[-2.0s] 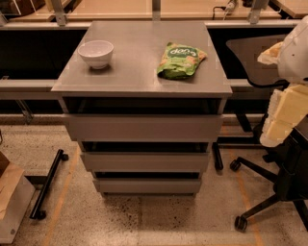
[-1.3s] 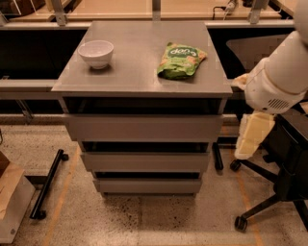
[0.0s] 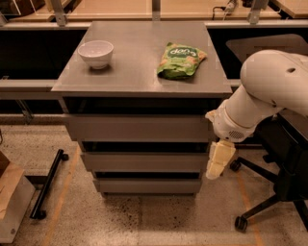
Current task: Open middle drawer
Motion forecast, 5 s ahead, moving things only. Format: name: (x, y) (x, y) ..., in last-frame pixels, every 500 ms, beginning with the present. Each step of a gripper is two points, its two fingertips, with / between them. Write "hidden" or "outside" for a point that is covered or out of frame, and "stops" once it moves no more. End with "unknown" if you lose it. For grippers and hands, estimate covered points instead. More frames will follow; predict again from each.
robot gripper: (206, 116)/(210, 176) (201, 121)/(203, 178) (194, 125)/(196, 180) (189, 129)/(190, 179) (186, 134)/(186, 179) (185, 140)/(184, 182) (185, 146)/(183, 186) (188, 146)/(183, 185) (190, 147)/(183, 183) (192, 148)/(183, 181) (192, 152)/(182, 180)

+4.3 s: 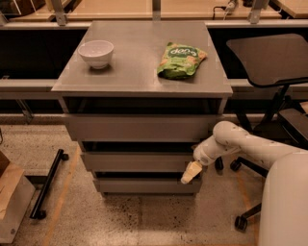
grey drawer: (145, 159) (145, 160) (145, 162) (144, 169) (144, 169) (144, 171) (144, 172) (144, 175) (143, 177) (143, 180) (143, 184)
robot gripper: (192, 147)/(183, 182) (192, 151)/(182, 180) (192, 154)/(181, 179) (184, 169)/(181, 179) (184, 167)/(180, 178) (186, 172)/(179, 192) (187, 177)/(178, 207) (188, 179)/(178, 211) (188, 180)/(178, 214) (186, 184)/(175, 219) (185, 191)/(173, 227)

